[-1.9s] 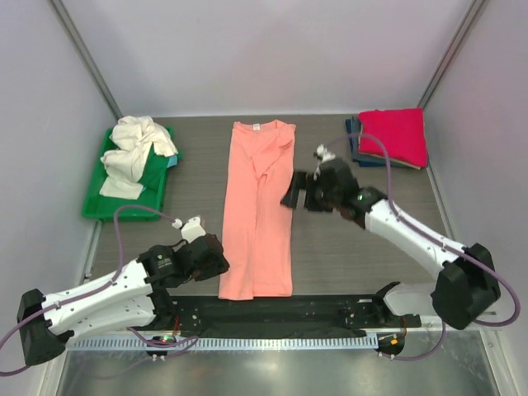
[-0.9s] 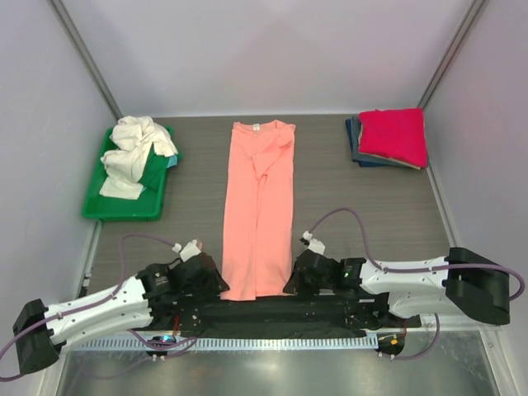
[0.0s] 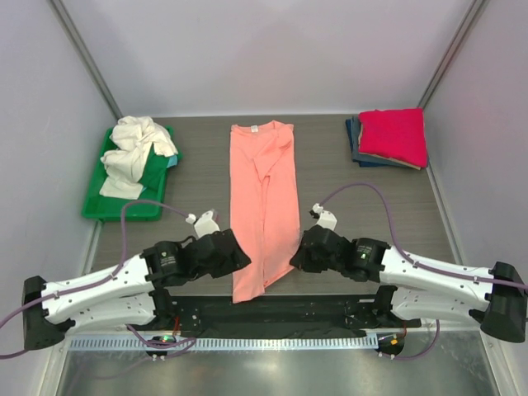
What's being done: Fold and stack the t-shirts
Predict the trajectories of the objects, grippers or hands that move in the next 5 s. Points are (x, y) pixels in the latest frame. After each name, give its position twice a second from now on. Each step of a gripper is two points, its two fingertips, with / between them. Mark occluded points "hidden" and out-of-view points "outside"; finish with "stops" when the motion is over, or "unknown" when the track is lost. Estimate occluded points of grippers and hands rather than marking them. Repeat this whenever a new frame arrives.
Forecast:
salmon pink t-shirt: (264, 208) (265, 211) (265, 211) (265, 204) (264, 187) (264, 182) stops
robot's left gripper: (235, 265)/(249, 260) (224, 297)/(240, 292) (243, 296)/(244, 295) (250, 272)/(250, 272) (230, 227)/(230, 227) (233, 194)/(233, 194) (236, 187)/(238, 186) (221, 157)/(236, 149) (218, 218)/(234, 210) (223, 235)/(237, 227) (232, 232)/(239, 227)
robot's right gripper: (292, 262)/(294, 263) (304, 275)/(306, 275) (306, 279)/(308, 279) (299, 286)/(300, 286) (294, 219)/(296, 219) (295, 194)/(296, 194) (294, 186)/(296, 186) (295, 140)/(313, 146) (299, 220)/(316, 225) (294, 226)/(301, 229) (296, 229)/(297, 229)

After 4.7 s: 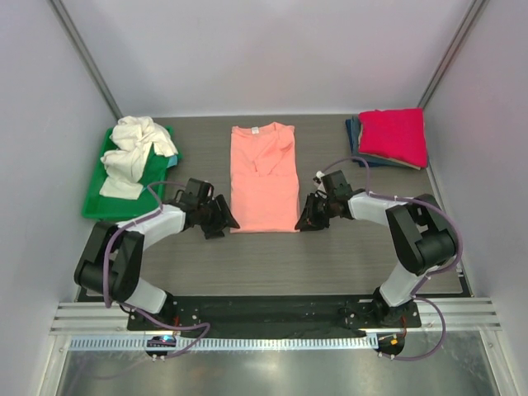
salmon pink t-shirt: (264, 179) (264, 181) (264, 191) (264, 210) (264, 214) (262, 211) (262, 204) stops
robot's left gripper: (225, 234)/(238, 226) (233, 231)/(235, 230) (236, 235)/(236, 235) (226, 240)/(226, 240) (225, 214)/(225, 214) (221, 192)/(221, 192) (223, 179)/(223, 178) (210, 160)/(224, 152) (210, 196)/(224, 189) (236, 212)/(247, 207) (253, 224)/(261, 221)
robot's right gripper: (296, 228)/(299, 229) (296, 229)/(297, 229) (303, 230)/(304, 230) (316, 238)/(317, 238) (309, 206)/(310, 206) (299, 182)/(300, 182) (294, 171)/(295, 171) (294, 150)/(313, 159) (276, 206)/(290, 209) (275, 217)/(287, 221) (274, 222)/(285, 226)

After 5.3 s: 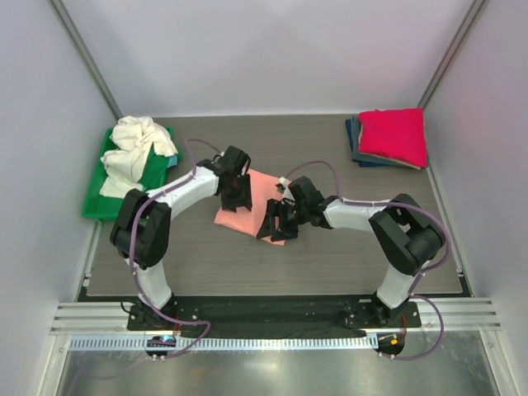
salmon pink t-shirt: (258, 205) (258, 205) (258, 205) (258, 205) (261, 205) (294, 184) (336, 151) (375, 122) (383, 121) (391, 121) (398, 122)
robot's left gripper: (237, 210)/(250, 208) (203, 200)/(220, 198) (174, 223)/(195, 220) (170, 223)/(192, 220) (169, 222)/(191, 219) (169, 222)/(191, 219) (171, 222)/(193, 219) stops
robot's right gripper: (258, 235)/(272, 238) (289, 185)/(309, 191) (295, 188)/(312, 197) (285, 189)/(296, 194) (291, 197)/(292, 197) (330, 161)/(331, 161) (363, 122)/(365, 121) (390, 97)/(392, 97) (408, 89)/(409, 89) (411, 95)/(413, 94) (420, 95)/(421, 94)

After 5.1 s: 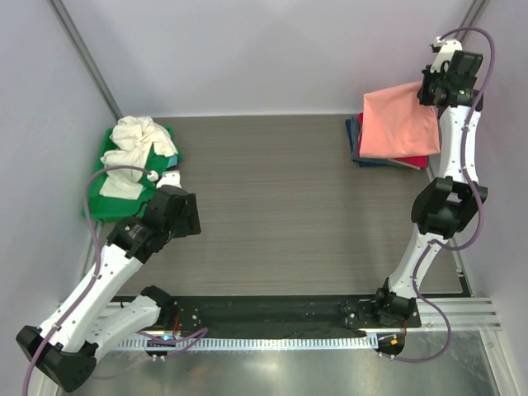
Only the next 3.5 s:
robot's left gripper: (175, 224)/(197, 221) (175, 224)/(197, 222) (174, 224)/(196, 221) (171, 223)/(194, 220) (172, 223)/(194, 220) (171, 223)/(194, 220) (164, 221)/(193, 216) (138, 224)/(168, 214)
robot's right gripper: (419, 94)/(421, 94) (417, 106)/(419, 106) (424, 92)/(452, 99) (418, 75)/(441, 83) (390, 116)/(407, 123) (386, 85)/(410, 93) (310, 142)/(332, 143) (286, 226)/(301, 227)

